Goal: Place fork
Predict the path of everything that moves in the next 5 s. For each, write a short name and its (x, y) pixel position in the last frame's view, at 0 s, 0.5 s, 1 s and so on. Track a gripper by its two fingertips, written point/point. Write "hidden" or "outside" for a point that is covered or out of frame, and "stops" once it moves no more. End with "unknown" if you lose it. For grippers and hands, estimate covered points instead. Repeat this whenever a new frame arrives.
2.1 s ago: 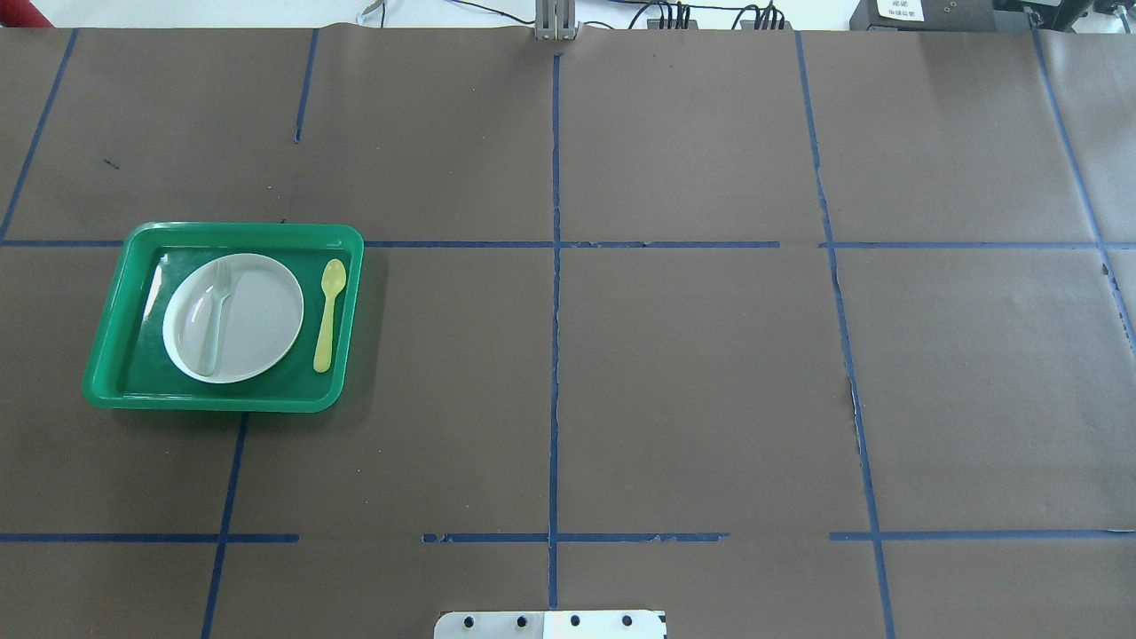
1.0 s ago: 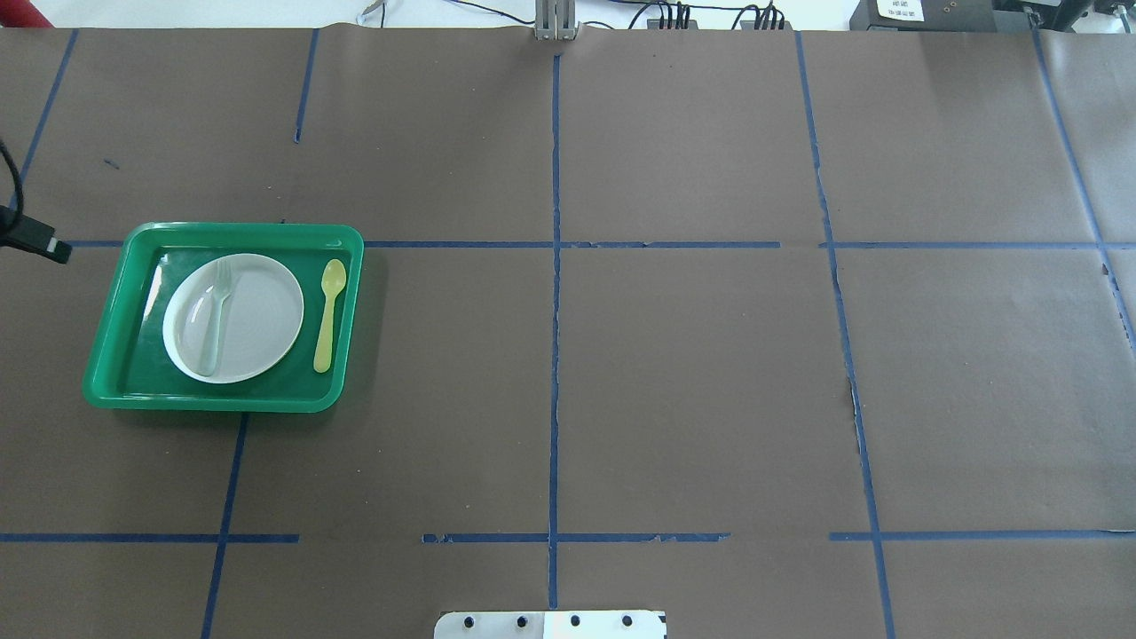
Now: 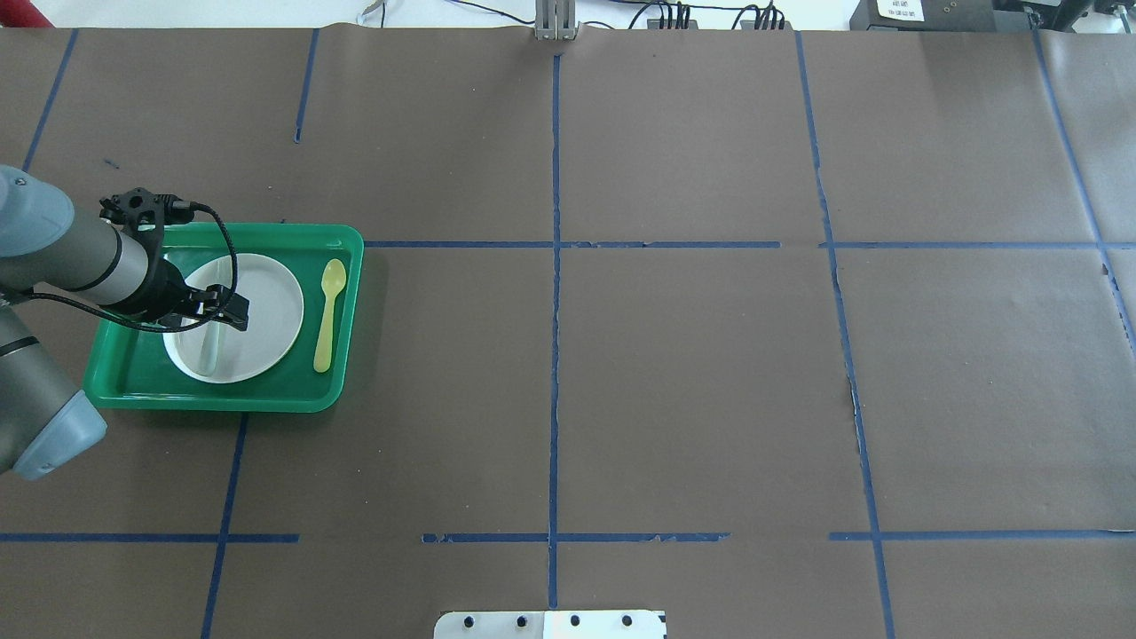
pale green plastic fork: (217, 318) (217, 318) (217, 318) (217, 318) (217, 318) (217, 318) (182, 313) (136, 306) (132, 305) (137, 304) (144, 302)
robot's left gripper: (179, 323)/(242, 325) (198, 322)/(252, 325) (199, 324)/(245, 327) (200, 324)/(239, 326) (203, 325)/(231, 326) (208, 325)/(226, 326) (199, 308)/(211, 308) (128, 307)/(140, 308) (123, 312)/(136, 313) (128, 311)/(140, 312) (137, 307)/(149, 308)

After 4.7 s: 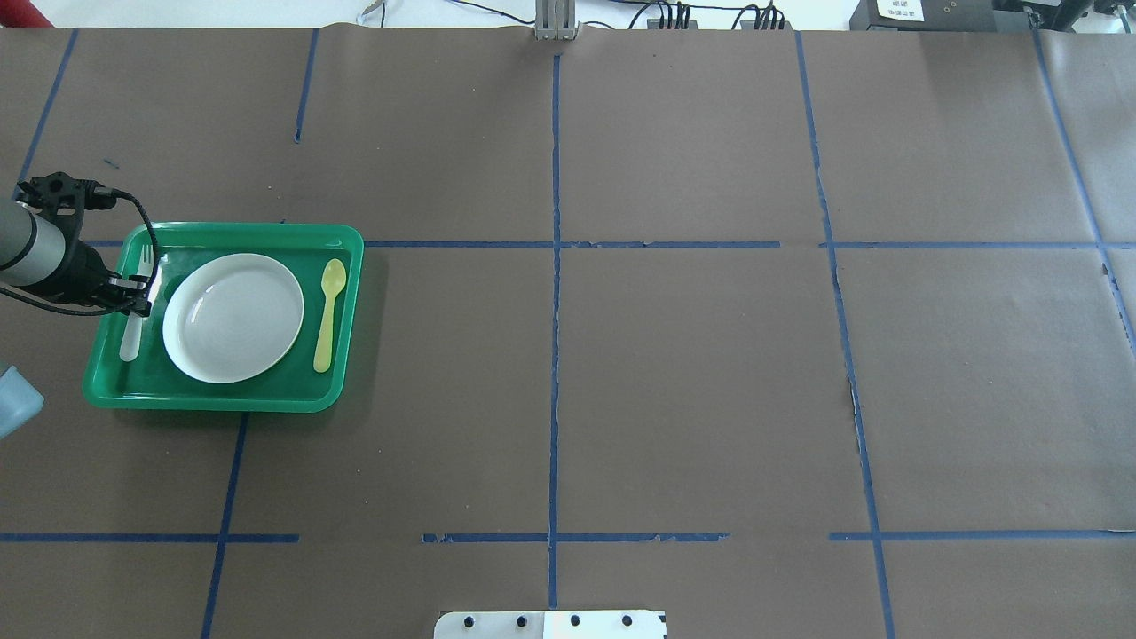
robot's left gripper: (132, 309)/(144, 310) (136, 307)/(150, 308) (131, 303)/(165, 305) (111, 274)/(147, 274) outside/(35, 254) outside outside outside outside outside outside

